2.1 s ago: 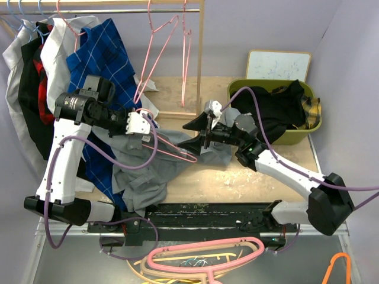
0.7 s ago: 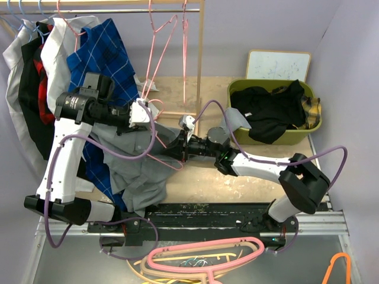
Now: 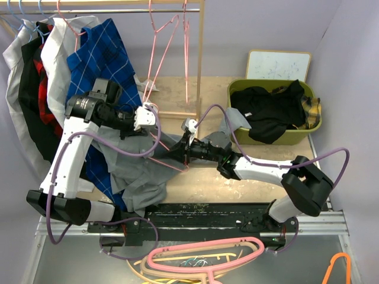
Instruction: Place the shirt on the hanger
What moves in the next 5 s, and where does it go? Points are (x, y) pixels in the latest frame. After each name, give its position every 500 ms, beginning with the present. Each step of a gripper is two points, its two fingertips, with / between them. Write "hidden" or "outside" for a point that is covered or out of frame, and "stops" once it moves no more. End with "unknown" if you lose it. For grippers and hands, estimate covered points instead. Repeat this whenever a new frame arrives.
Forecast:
gray shirt: (152, 162) (153, 163) (148, 163) (147, 161) (146, 160) (146, 160) (142, 155) (146, 160) (149, 163) stops
pink hanger: (144, 140) (144, 146) (140, 141) (138, 138) (137, 136) (135, 134) (134, 127) (138, 131) (142, 137) (142, 142) (140, 144)
robot's left gripper: (148, 135)/(148, 136) (146, 138)/(146, 138) (139, 132)/(139, 133) (138, 128)/(138, 129) (137, 128)/(137, 128) (132, 124)/(132, 125) (134, 119)/(134, 119) (142, 119)/(143, 120) (146, 135)/(146, 135) stops
robot's right gripper: (164, 152)/(164, 151) (168, 146)/(178, 130) (195, 156)/(206, 149) (182, 169)/(191, 160) (178, 155)/(178, 155) (186, 152)/(187, 152) (168, 155)/(168, 155) (157, 178)/(159, 156) (192, 168)/(203, 144) (186, 162)/(186, 162) (177, 164)/(177, 163)

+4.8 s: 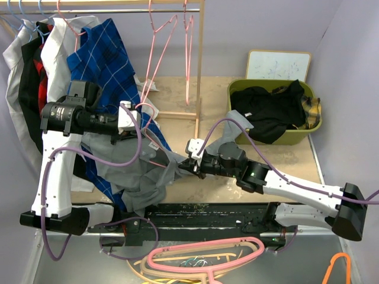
gray shirt: (148, 164) (150, 164) (151, 164) (150, 163) (149, 162) (149, 160) (149, 160) (155, 163) (163, 167) (161, 165) (157, 143)
pink hanger: (141, 144) (141, 142) (142, 141) (141, 140) (141, 138) (141, 138) (141, 138) (152, 142) (164, 148) (156, 143) (143, 101)
robot's left gripper: (146, 135)/(146, 135) (147, 134)/(147, 134) (147, 135)/(147, 135) (147, 133)/(147, 134) (148, 132)/(148, 132) (148, 133)/(148, 133) (148, 132)/(148, 133) (146, 136)/(146, 138) (129, 130)/(133, 155) (80, 69)/(109, 92) outside/(32, 51)
robot's right gripper: (178, 166)/(178, 165) (178, 153)/(179, 150) (178, 159)/(179, 150) (176, 162)/(176, 162) (172, 157)/(172, 154) (168, 153)/(168, 152) (164, 155)/(164, 155) (180, 161)/(180, 161) (192, 165)/(192, 165) (189, 160)/(189, 160) (170, 118)/(171, 118)

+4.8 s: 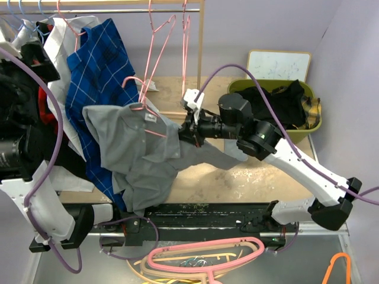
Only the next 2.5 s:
gray shirt: (153, 150) (161, 134) (168, 119) (162, 104) (158, 99) (157, 101)
pink hanger: (139, 116) (147, 84) (155, 54) (150, 44) (146, 41) (144, 44)
pink hanger: (155, 51) (159, 47) (163, 43) (165, 45) stops
robot's left gripper: outside/(42, 50) outside/(36, 56) (7, 78)/(43, 65) (7, 80)/(43, 67) (8, 80)/(44, 67) (11, 80)/(47, 68)
robot's right gripper: (173, 135)/(173, 135) (200, 110)/(201, 110) (174, 87)/(174, 87) (165, 66)/(166, 66) (157, 69)/(157, 69) (156, 73)/(156, 73)

